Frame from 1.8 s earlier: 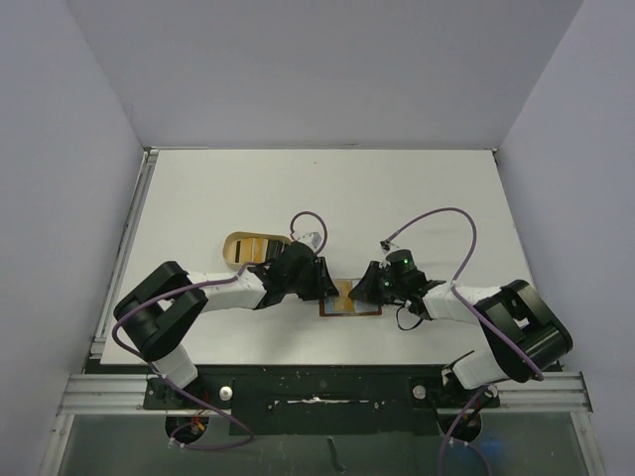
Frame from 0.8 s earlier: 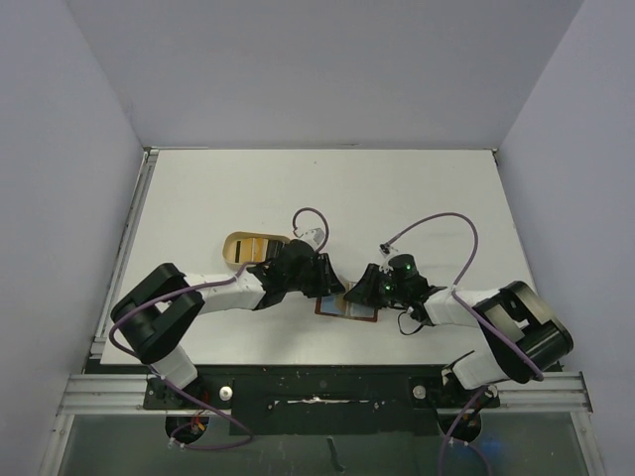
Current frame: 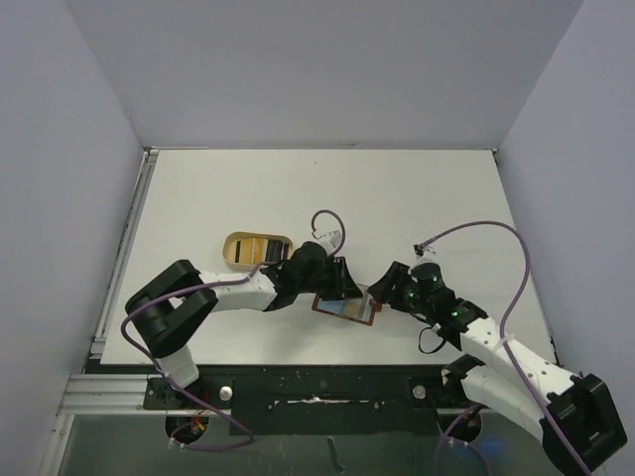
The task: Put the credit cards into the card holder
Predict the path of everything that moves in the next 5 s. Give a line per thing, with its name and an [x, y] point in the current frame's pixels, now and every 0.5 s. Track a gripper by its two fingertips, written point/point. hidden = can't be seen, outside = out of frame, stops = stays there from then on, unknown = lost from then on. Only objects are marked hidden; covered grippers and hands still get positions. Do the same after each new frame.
beige oval tray: [258, 252] [258, 252] [258, 252] [258, 252] [258, 252] [266, 254] [269, 254] stops
gold card with black stripe: [243, 251] hidden [243, 251] [243, 251] [243, 251] [250, 253] [253, 253] stops
robot's left gripper: [358, 294]/[362, 294] [325, 260]/[331, 261] [251, 242]/[262, 242] [197, 233]/[206, 229] [212, 251]/[218, 246] [225, 263]/[230, 258] [222, 253]/[227, 248] [227, 256]/[231, 251] [230, 258]/[234, 254] stops
robot's right gripper: [370, 289]/[382, 294] [379, 284]/[395, 291] [373, 285]/[390, 291] [331, 253]/[351, 258] [273, 240]/[296, 243] [265, 244]/[290, 244] [268, 249]/[295, 248] [262, 251]/[290, 251] [251, 246]/[275, 249] [246, 248]/[266, 251] [258, 248]/[270, 250]

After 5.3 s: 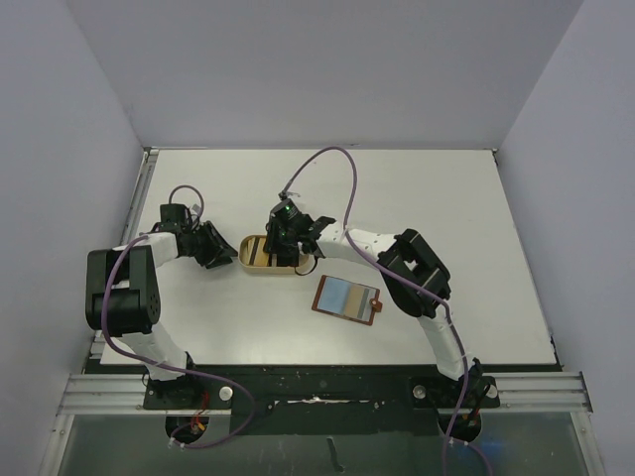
gold card with black stripe: [262, 252] [264, 252] [272, 248] [280, 245] [283, 240] [282, 236] [281, 231] [284, 233] [284, 234] [283, 235] [279, 238]
gold card with black stripe: [258, 252] [259, 252] [269, 248] [279, 245] [282, 240] [282, 236] [281, 231] hidden hidden hidden hidden
robot's left gripper: [234, 259]/[238, 255] [234, 259]/[238, 255] [233, 260]/[237, 256] [218, 248]/[222, 244] [240, 234]/[246, 231] [261, 240]/[264, 236] [272, 242]/[272, 241] [273, 242]/[273, 242] [273, 243]/[273, 243] [273, 244]/[273, 244] [268, 246]/[268, 246]
robot's right gripper: [265, 248]/[271, 249] [265, 247]/[267, 247] [277, 247]/[278, 247] [284, 240]/[285, 240] [291, 233]/[291, 233] [296, 229]/[296, 229] [291, 227]/[291, 227] [295, 228]/[295, 228] [296, 230]/[298, 231] [289, 234]/[293, 236] [292, 234]/[293, 235]

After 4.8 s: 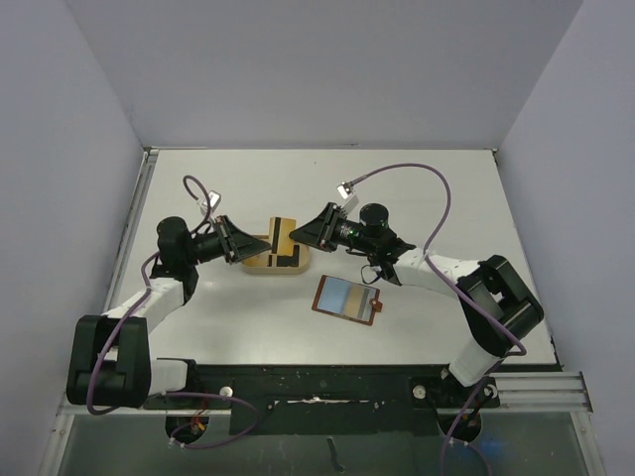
gold card with black stripe: [282, 236] [279, 239] [278, 239] [277, 241] [274, 244] [273, 243] [274, 245] [283, 248] [291, 252] [301, 257] [330, 278]
gold card with black stripe: hidden hidden hidden hidden hidden hidden hidden [265, 243] [261, 248] [254, 251] [252, 251]
robot's left gripper: [270, 245]/[270, 245] [268, 249]/[268, 249] [268, 246]/[268, 246] [261, 246]/[261, 243] [261, 243]/[262, 240] [260, 235]/[260, 235] [261, 237]/[261, 237] [260, 240]/[260, 240] [252, 241]/[252, 241] [243, 246]/[247, 244] [256, 242]/[261, 240]
robot's right gripper: [291, 234]/[291, 235] [292, 235]/[293, 236] [284, 234]/[288, 237] [285, 239]/[285, 239] [282, 240]/[282, 240] [280, 241]/[280, 241] [282, 241]/[282, 241] [290, 244]/[290, 245] [297, 249]/[297, 249] [306, 252]/[306, 252] [334, 275]/[334, 275]

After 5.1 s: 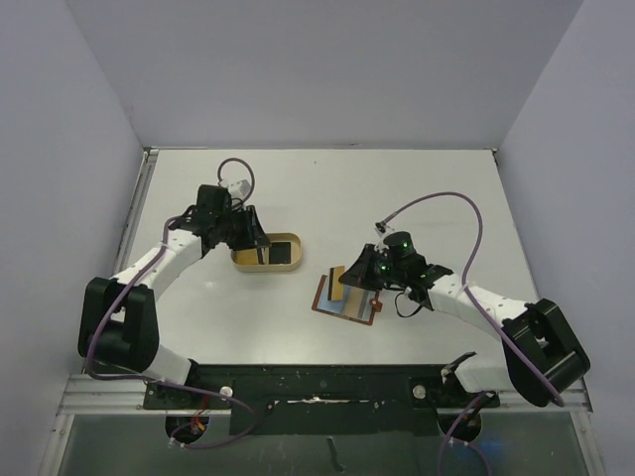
gold card with black stripe: [336, 284] [357, 294] [359, 303] [356, 302] [355, 302] [355, 301] [354, 297] [353, 294] stops
robot's left gripper: [265, 245]/[270, 244] [299, 280]/[304, 280] [308, 297]/[310, 297] [314, 301]/[315, 302] [315, 302]/[315, 302] [316, 302]/[316, 302] [318, 303]/[318, 303] stops
robot's right gripper: [341, 279]/[341, 279] [361, 290]/[361, 290] [360, 301]/[360, 301] [360, 300]/[360, 300] [359, 300]/[359, 300] [360, 299]/[360, 299] [359, 294]/[359, 294] [359, 291]/[359, 291] [359, 290]/[359, 290] [358, 288]/[358, 288] [348, 286]/[351, 288]

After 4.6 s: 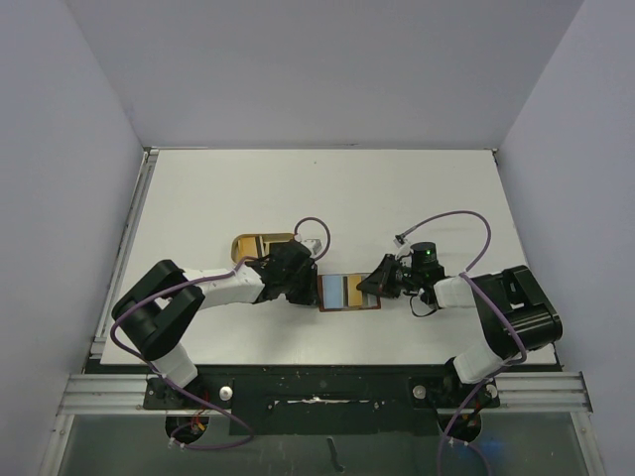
brown card holder: [350, 292] [352, 292] [354, 292] [357, 293] [361, 295] stops
robot's left gripper: [320, 303]/[320, 303] [321, 303]/[321, 303] [322, 303]/[322, 303] [324, 302]/[324, 302] [325, 302]/[326, 302] [310, 276]/[315, 276] [250, 241]/[260, 241] [247, 237]/[253, 237] [226, 247]/[231, 245] [233, 251]/[236, 249] [234, 250]/[237, 249]
robot's right gripper: [358, 288]/[358, 288] [347, 285]/[351, 288] [337, 282]/[347, 287] [340, 284]/[351, 288] [335, 285]/[348, 290] [348, 285]/[366, 290] [353, 279]/[371, 283] [343, 270]/[358, 275] [292, 235]/[303, 239] [263, 247]/[273, 249] [259, 254]/[266, 255]

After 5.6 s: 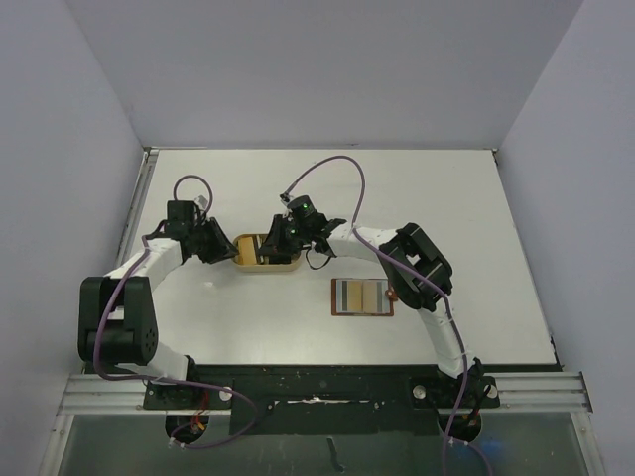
gold card with black stripe: [251, 251] [251, 250] [251, 248] [255, 248] [269, 234] [271, 233] [271, 235] [274, 237] [277, 239] [278, 241] [283, 249]
robot's left gripper: [235, 254]/[238, 252] [235, 254]/[237, 253] [234, 254]/[237, 252] [232, 251]/[237, 248] [247, 225]/[253, 221] [261, 235]/[262, 233] [265, 235]/[265, 235] [268, 238]/[268, 238] [269, 240]/[269, 240] [269, 241]/[269, 241] [275, 249]/[275, 249]
robot's right gripper: [258, 252]/[259, 252] [260, 251]/[260, 251] [260, 248]/[260, 248] [264, 252]/[264, 252] [281, 234]/[281, 234] [280, 239]/[280, 239] [277, 237]/[281, 239] [280, 235]/[280, 236] [289, 235]/[290, 236] [296, 233]/[300, 236] [281, 237]/[284, 239]

